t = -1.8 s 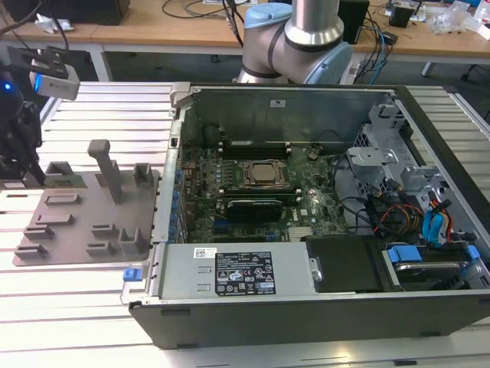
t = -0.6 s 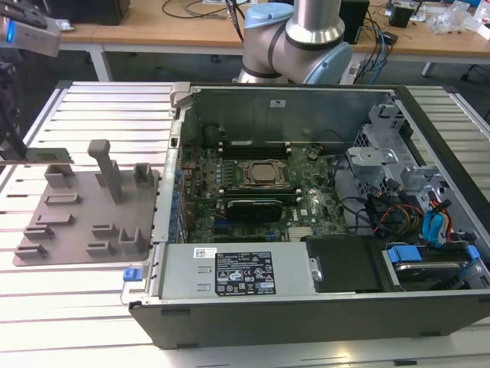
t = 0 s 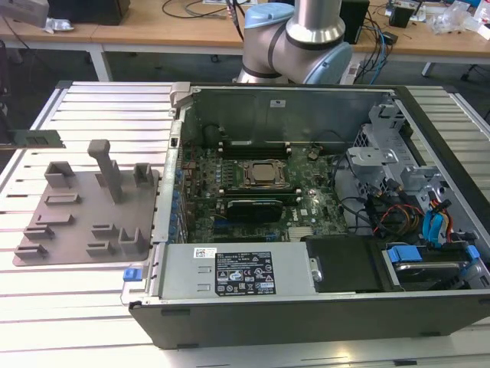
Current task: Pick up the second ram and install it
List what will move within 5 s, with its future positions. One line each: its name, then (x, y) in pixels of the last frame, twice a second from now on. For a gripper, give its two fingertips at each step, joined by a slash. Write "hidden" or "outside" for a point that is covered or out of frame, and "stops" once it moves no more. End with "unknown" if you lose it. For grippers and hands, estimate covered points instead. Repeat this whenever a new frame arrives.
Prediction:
green RAM stick: (6, 140) (32, 139) (60, 139) (89, 139) (112, 139) (136, 139) (164, 138) (194, 138) (222, 136) (253, 136) (271, 138)
gripper: (13, 138)/(12, 140) (38, 138)/(37, 140) (67, 138)/(67, 140) (101, 138)/(101, 139) (123, 138)/(122, 139) (147, 137)/(147, 139) (182, 137)/(182, 139) (201, 137)/(201, 139) (234, 134)/(234, 136) (260, 133)/(260, 135) (276, 137)/(277, 139)

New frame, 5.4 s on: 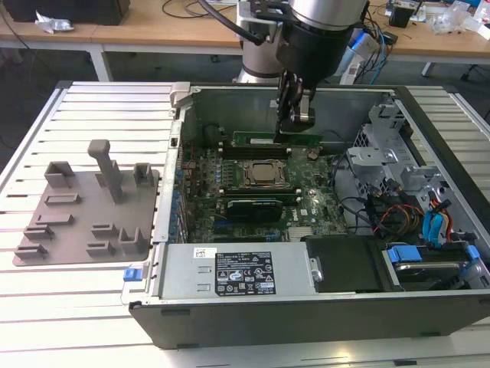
green RAM stick: (277, 140) (276, 136) (276, 136) (276, 137) (276, 139) (275, 150) (274, 157) (272, 162) (271, 166) (271, 170) (270, 175)
gripper: (279, 137)/(279, 139) (278, 136)/(278, 137) (278, 136)/(278, 137) (278, 136)/(278, 137) (278, 138)/(278, 139) (276, 148)/(276, 150) (275, 154)/(275, 156) (274, 160)/(274, 162) (273, 164)/(273, 166) (273, 168)/(273, 170) (272, 173)/(272, 175)

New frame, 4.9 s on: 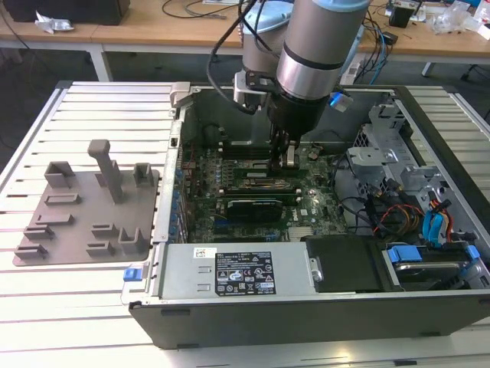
green RAM stick: (270, 174) (270, 177) (269, 180) (269, 183) (268, 186) (267, 186) (266, 186) (264, 186) stops
gripper: (272, 173)/(272, 174) (271, 176)/(272, 177) (271, 179)/(271, 180) (270, 181)/(271, 183) (270, 185)/(270, 186) (269, 187)/(269, 188) (267, 184)/(267, 185) (265, 184)/(265, 185) stops

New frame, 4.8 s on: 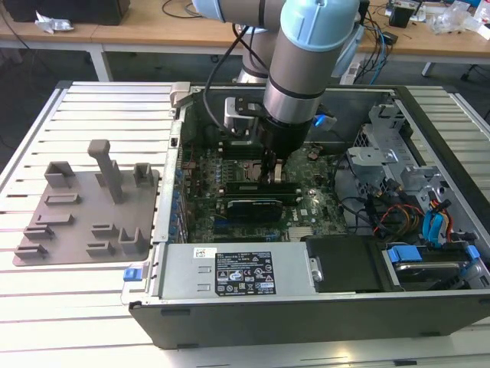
gripper: (263, 185)/(263, 187) (263, 186)/(263, 187) (263, 186)/(263, 187) (263, 187)/(263, 188) (263, 188)/(263, 189) (264, 187)/(264, 188) (264, 187)/(264, 189) (264, 188)/(264, 189) (264, 183)/(264, 187) (266, 170)/(266, 170) (267, 170)/(267, 170)

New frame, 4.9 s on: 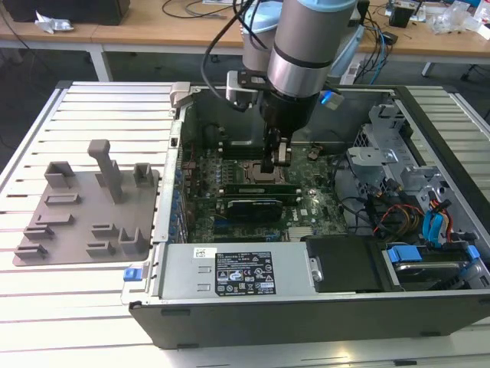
gripper: (266, 170)/(266, 170) (284, 173)/(284, 173) (291, 180)/(291, 181) (290, 184)/(290, 184) (287, 181)/(287, 181) (267, 181)/(267, 182) (249, 184)/(249, 184) (249, 185)/(249, 185) (250, 183)/(250, 183) (262, 180)/(262, 180) (266, 171)/(266, 171)

